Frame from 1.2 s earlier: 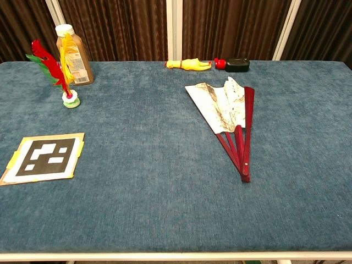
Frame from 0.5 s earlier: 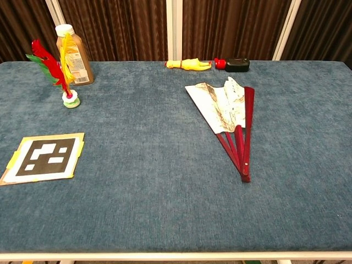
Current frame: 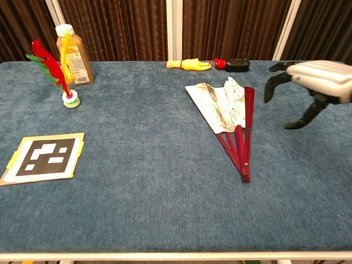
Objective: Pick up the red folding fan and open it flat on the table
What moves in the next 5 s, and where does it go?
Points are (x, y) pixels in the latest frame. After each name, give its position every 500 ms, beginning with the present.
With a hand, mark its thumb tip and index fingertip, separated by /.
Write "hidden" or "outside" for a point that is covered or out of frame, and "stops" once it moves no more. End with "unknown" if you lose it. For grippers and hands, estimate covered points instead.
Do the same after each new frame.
red folding fan: (225, 117) (225, 116) (222, 115) (221, 100) (223, 62) (217, 22) (198, 25) (184, 28) (181, 27) (174, 30) (178, 37)
left robot hand: outside outside outside outside outside outside (113, 28)/(109, 14) (139, 47)/(143, 32) (150, 67)/(148, 43) (156, 64)/(144, 53) (148, 65)/(135, 76)
right robot hand: (284, 128)/(266, 102) (253, 125)/(241, 108) (246, 129)/(233, 114) (234, 106)/(229, 99) (223, 58)/(222, 50) (212, 12)/(216, 1) (189, 8)/(198, 0) (169, 5)/(181, 0) (166, 4)/(179, 0) (163, 8)/(178, 0) (171, 6)/(184, 0)

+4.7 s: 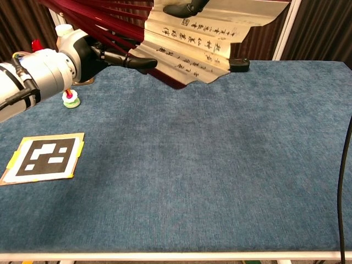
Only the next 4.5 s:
red folding fan: (175, 33) (181, 40) (184, 42) (194, 47) (198, 65) (209, 88) (225, 111) (228, 119) stops
left robot hand: (157, 63)/(145, 71) (140, 67)/(126, 80) (101, 69)/(90, 58) (85, 70)/(88, 59) (89, 87)/(86, 72) (100, 109)/(116, 59) (94, 101)/(113, 37) outside outside outside
right robot hand: (163, 9)/(178, 0) (178, 3)/(190, 0) (216, 7)/(221, 0) (241, 31)/(236, 20) (264, 64)/(259, 53) (282, 92)/(274, 83) (310, 130)/(267, 84) outside outside outside

